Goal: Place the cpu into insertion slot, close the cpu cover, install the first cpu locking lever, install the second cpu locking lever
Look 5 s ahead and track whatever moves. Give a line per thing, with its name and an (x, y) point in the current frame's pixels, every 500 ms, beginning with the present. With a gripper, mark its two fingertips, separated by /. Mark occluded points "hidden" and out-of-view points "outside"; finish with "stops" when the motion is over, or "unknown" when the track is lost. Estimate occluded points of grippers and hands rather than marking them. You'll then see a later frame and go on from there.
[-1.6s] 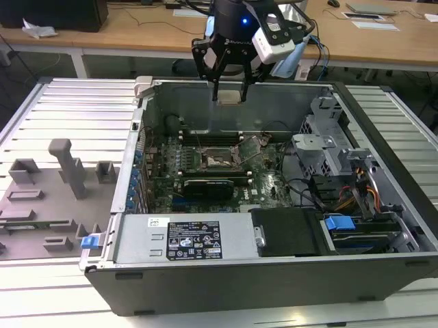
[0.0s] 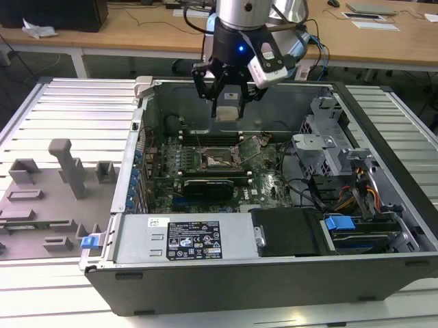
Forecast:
silver square CPU: (227, 113) (227, 117) (226, 120) (226, 124) (226, 125) (226, 126) (227, 127) (227, 128) stops
gripper: (239, 116)/(216, 115) (238, 120)/(216, 119) (237, 124)/(215, 123) (237, 127)/(216, 126) (238, 129)/(217, 126) (239, 130)/(218, 125) (240, 132)/(220, 124) (240, 133)/(221, 124) (240, 135)/(223, 125) (240, 136)/(224, 125) (240, 138)/(226, 126)

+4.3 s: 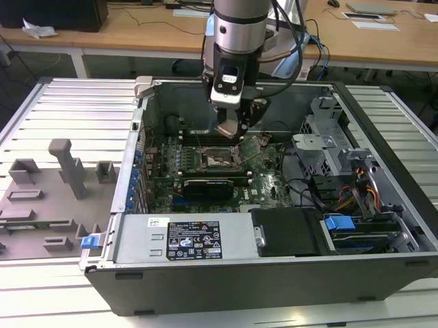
silver square CPU: (228, 129) (228, 130) (229, 131) (229, 132) (230, 134) (230, 135) (231, 136) (231, 137) (231, 138) stops
gripper: (240, 136)/(224, 125) (240, 137)/(225, 126) (240, 139)/(227, 126) (239, 141)/(229, 127) (238, 143)/(231, 129) (237, 145)/(233, 131) (236, 146)/(233, 132) (235, 148)/(235, 133) (235, 148)/(235, 133) (233, 149)/(233, 134) (232, 152)/(231, 137)

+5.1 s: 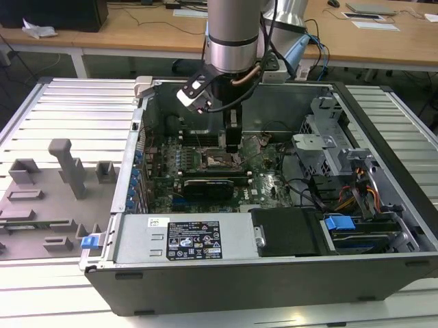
silver square CPU: (229, 141) (227, 145) (225, 150) (224, 152) (223, 154) (221, 155) stops
gripper: (232, 153)/(231, 138) (230, 157)/(228, 142) (228, 160)/(226, 145) (227, 162)/(224, 148) (224, 163)/(222, 148) (222, 164)/(220, 150) stops

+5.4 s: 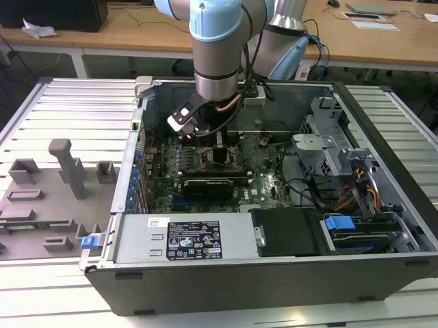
gripper: (220, 167)/(219, 153) (220, 167)/(219, 153) (220, 167)/(219, 152) (220, 167)/(219, 150) (221, 163)/(219, 146) (221, 161)/(220, 148) (220, 157)/(220, 153) (220, 155)/(220, 154) (220, 153)/(220, 153) (221, 149)/(221, 148) (221, 144)/(221, 143)

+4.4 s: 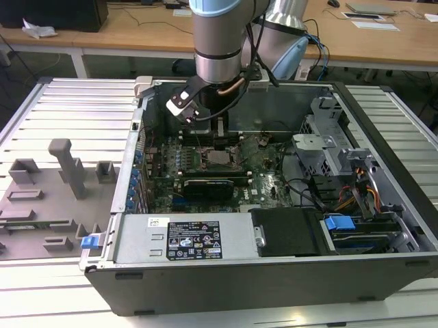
gripper: (221, 150)/(221, 149) (221, 144)/(221, 144) (221, 141)/(221, 141) (221, 141)/(221, 141) (221, 141)/(221, 141) (222, 141)/(221, 141) (222, 137)/(222, 137) (227, 137)/(227, 137) (231, 137)/(231, 137) (234, 137)/(234, 137) (237, 137)/(237, 137)

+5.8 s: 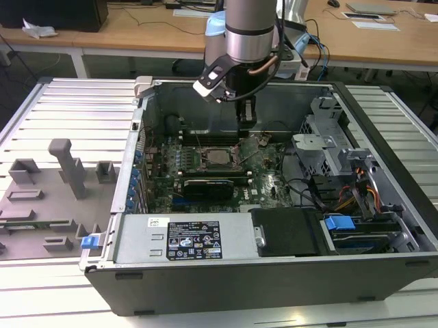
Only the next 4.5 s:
metal CPU socket cover: (248, 149) (248, 149) (248, 149) (248, 149) (248, 149) (247, 148) (245, 147) (243, 146) (241, 145) (239, 144)
gripper: (243, 137)/(243, 137) (251, 137)/(251, 137) (264, 137)/(264, 137) (267, 140)/(267, 139) (266, 144)/(266, 144) (265, 145)/(265, 145) (260, 145)/(260, 145) (253, 145)/(253, 145) stops

